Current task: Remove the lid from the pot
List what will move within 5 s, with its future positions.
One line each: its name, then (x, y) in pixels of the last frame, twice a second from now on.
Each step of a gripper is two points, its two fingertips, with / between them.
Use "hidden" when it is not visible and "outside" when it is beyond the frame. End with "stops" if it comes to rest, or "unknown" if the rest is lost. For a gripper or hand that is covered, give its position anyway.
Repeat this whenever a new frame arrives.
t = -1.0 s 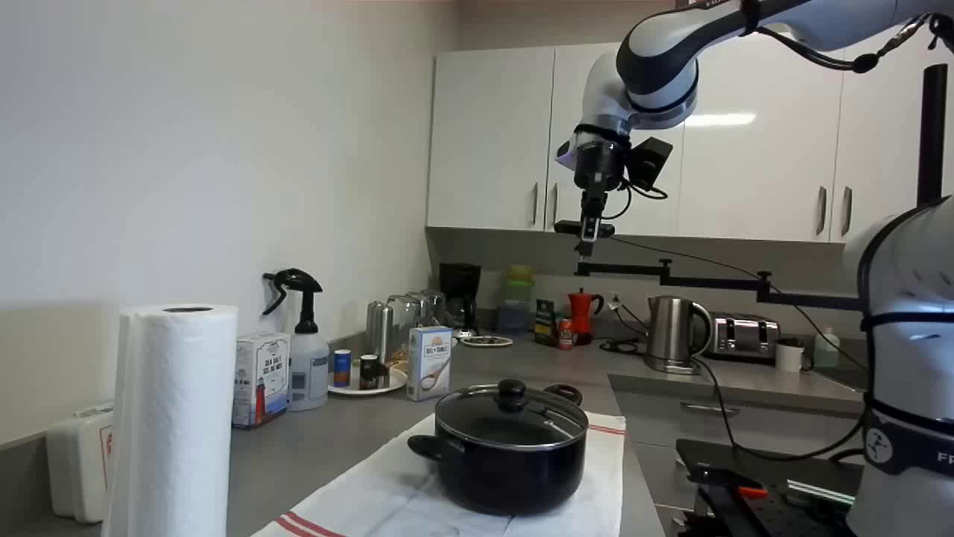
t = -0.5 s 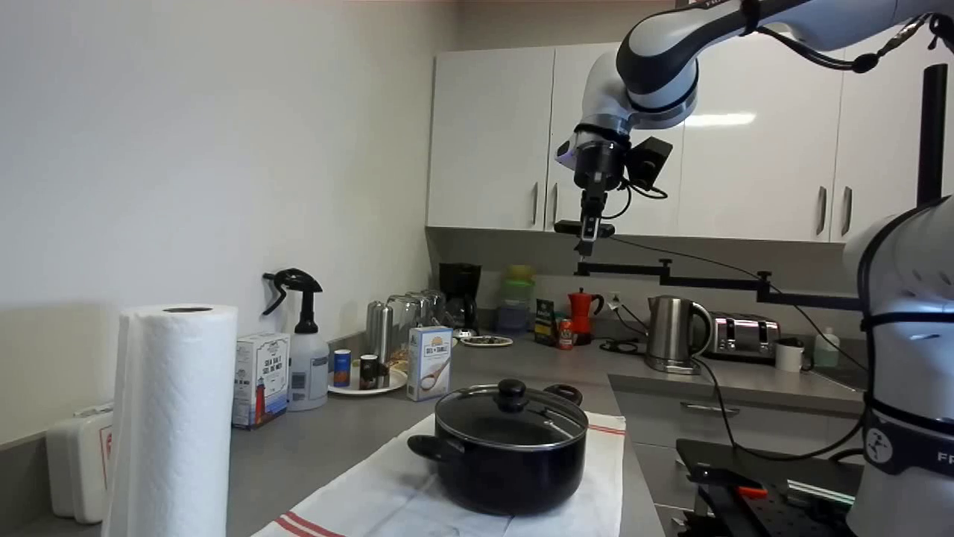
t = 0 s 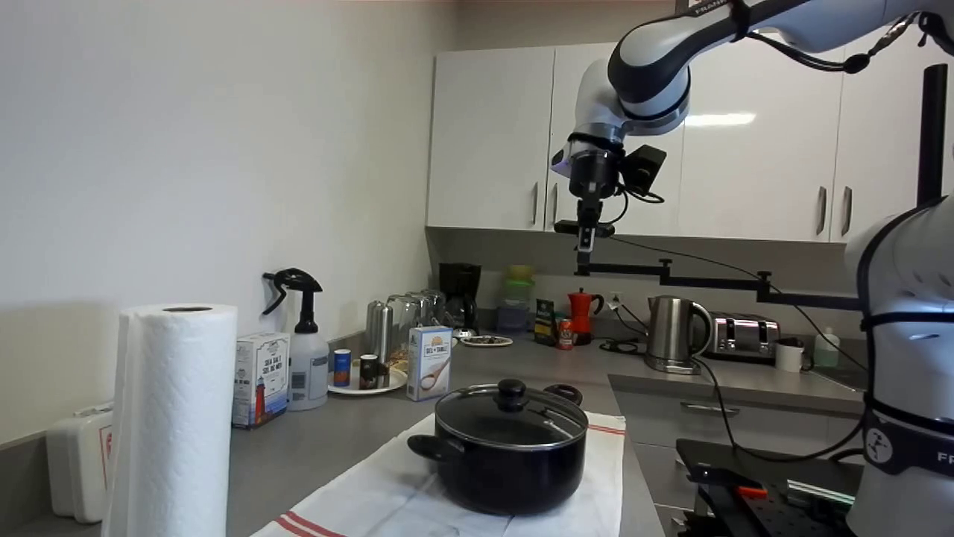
glass lid with black knob: (511, 413) (511, 413) (511, 413) (511, 413) (511, 413) (511, 413) (511, 413) (511, 413) (511, 412) (511, 396) (512, 392)
gripper: (582, 265)/(584, 254) (560, 301)/(556, 300) (544, 333)/(536, 344) (535, 354)/(525, 369) (525, 365)/(512, 379) (521, 374)/(506, 388) (520, 383)/(507, 396) (515, 389)/(507, 398) (516, 388)/(509, 397) (515, 371)/(509, 380) (517, 355)/(511, 363)

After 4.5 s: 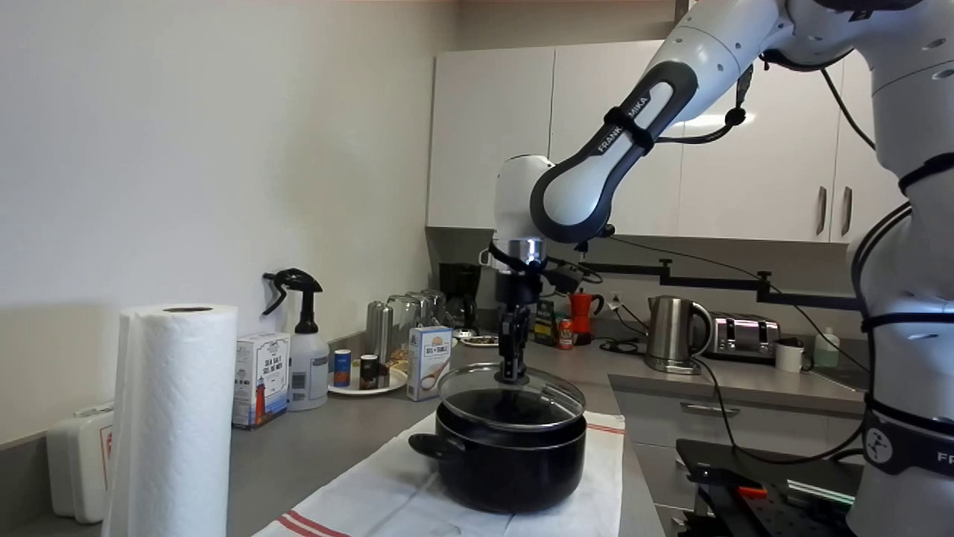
glass lid with black knob: (511, 395) (512, 392) (511, 392) (498, 409) (484, 439) (470, 474) (456, 503) (444, 522) (445, 529) (445, 535) (443, 536)
gripper: (515, 369)/(509, 378) (517, 355)/(511, 363) (514, 363)/(511, 373) (500, 373)/(500, 386) (483, 392)/(489, 410) (468, 426)/(479, 449) (450, 450)/(466, 476) (441, 466)/(460, 494) (447, 487)/(469, 516) (446, 506)/(468, 535) (430, 528)/outside

